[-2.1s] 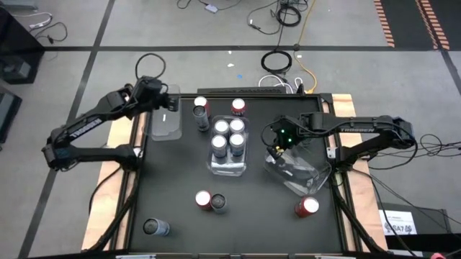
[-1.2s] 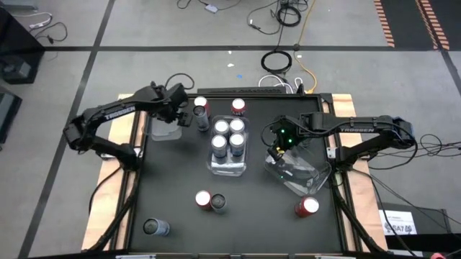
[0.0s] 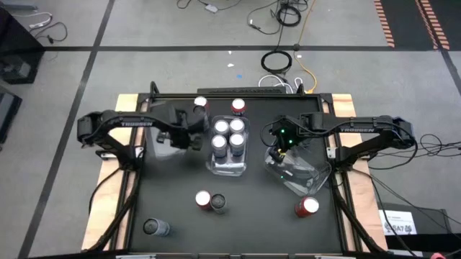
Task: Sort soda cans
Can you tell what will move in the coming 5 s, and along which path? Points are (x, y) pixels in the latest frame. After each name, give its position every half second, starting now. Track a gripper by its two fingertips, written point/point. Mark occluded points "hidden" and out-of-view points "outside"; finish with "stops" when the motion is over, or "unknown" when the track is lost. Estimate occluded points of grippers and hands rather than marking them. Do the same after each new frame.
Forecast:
clear plastic bin: (168, 131) (164, 152) (172, 151) (176, 149) stops
robot's left gripper: (183, 149)/(183, 149) (188, 171)/(189, 172) (193, 173)/(194, 174) (194, 173)/(195, 174) (192, 170)/(197, 175) (194, 151)/(198, 155) (187, 145)/(190, 150) (179, 125)/(182, 131) (173, 128)/(175, 134) (176, 132)/(178, 139) (178, 134)/(180, 141)
robot's right gripper: (271, 150)/(271, 150) (271, 151)/(271, 151) (270, 150)/(270, 150) (269, 150)/(269, 150) (268, 150)/(268, 150) (268, 149)/(268, 149) (267, 148)/(267, 148) (264, 143)/(270, 139) (256, 139)/(268, 135) (245, 127)/(257, 125) (234, 87)/(250, 83)

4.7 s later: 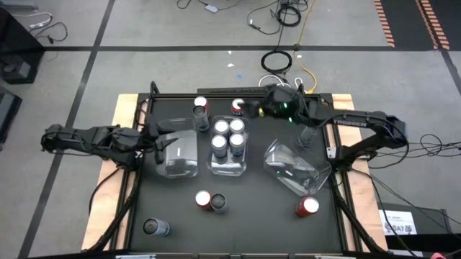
red soda can: (238, 109) (238, 109) (238, 109) (238, 109) (246, 111) (253, 113) (261, 116) (276, 149) (274, 159) stops
robot's left gripper: (177, 132)/(179, 139) (178, 135)/(180, 142) (179, 138)/(180, 145) stops
robot's right gripper: (237, 104)/(247, 102) (235, 86)/(251, 83) (232, 102)/(247, 98) (230, 108)/(245, 104) (233, 109)/(245, 106) (241, 99)/(254, 95) (256, 113)/(269, 109) (280, 146)/(294, 144) (271, 158)/(284, 157) (265, 160)/(280, 157) (265, 160)/(279, 156)

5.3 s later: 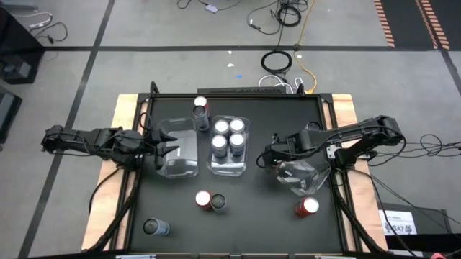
clear plastic bin: (297, 166) (297, 166) (297, 166) (294, 164) (290, 160) (284, 157) (280, 156) stops
red soda can: (273, 161) (273, 161) (273, 161) (271, 159) (269, 156) (263, 151) (260, 148) stops
robot's right gripper: (270, 157)/(285, 152) (287, 157)/(303, 151) (306, 174)/(313, 173) (328, 192)/(328, 192) (314, 191)/(314, 191) (303, 189)/(303, 189) (289, 186)/(289, 186) (297, 169)/(297, 169) (295, 176)/(294, 166) (290, 187)/(287, 176) (292, 190)/(290, 180)

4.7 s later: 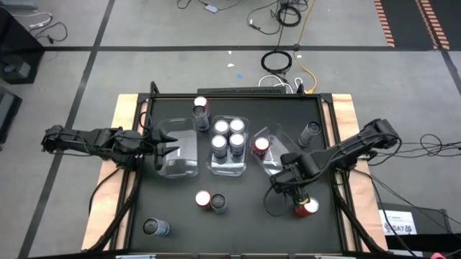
clear plastic bin: (279, 155) (279, 155) (279, 155) (279, 155) (273, 152) (269, 147) stops
red soda can: (260, 147) (260, 147) (263, 144) (267, 140) (263, 136) (259, 130) stops
robot's right gripper: (291, 189)/(288, 179) (294, 188)/(292, 181) (291, 185)/(291, 185) (276, 187)/(276, 187) (260, 180)/(260, 180) (257, 171)/(257, 171) (258, 174)/(258, 174) (258, 177)/(258, 173) (261, 168)/(264, 163) (254, 163)/(256, 158) (266, 151)/(274, 140)

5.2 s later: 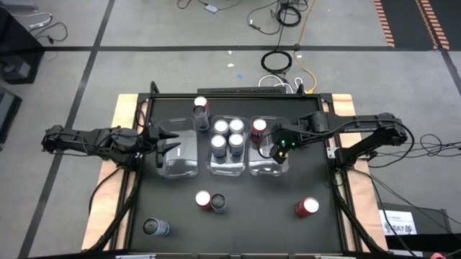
red soda can: (307, 207) (307, 207) (307, 207) hidden hidden hidden hidden (293, 150) (282, 128) (276, 129) (275, 131)
robot's left gripper: (180, 137)/(181, 144) (180, 137)/(181, 144) (178, 132)/(180, 139) (175, 125)/(178, 131) stops
robot's right gripper: (272, 152)/(284, 137) (284, 161)/(301, 154) (302, 184)/(323, 186) (302, 199)/(323, 199) (299, 204)/(318, 204) (301, 209)/(316, 208) (298, 200)/(311, 199) (289, 150)/(302, 147) (279, 131)/(291, 124) (271, 134)/(281, 126) (269, 136)/(279, 127)

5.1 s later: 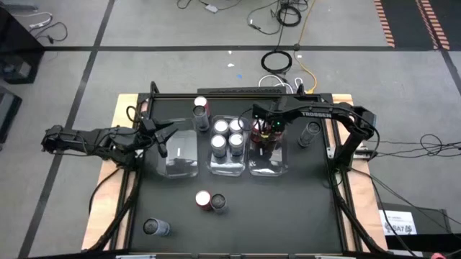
robot's left gripper: (175, 123)/(179, 129) (175, 123)/(179, 129) (175, 123)/(179, 129) (175, 123)/(179, 129) (175, 123)/(179, 129) (175, 123)/(179, 129) (176, 122)/(179, 129) (177, 116)/(180, 121) (164, 86)/(169, 90) (179, 87)/(184, 91) (189, 100)/(195, 102)
robot's right gripper: (269, 136)/(279, 127) (270, 136)/(281, 126) (269, 131)/(280, 121) (268, 132)/(279, 123) (270, 132)/(281, 122) (268, 126)/(280, 116) (275, 142)/(284, 133) (265, 133)/(272, 122) (264, 132)/(272, 122) (264, 131)/(272, 124) (263, 133)/(270, 127)

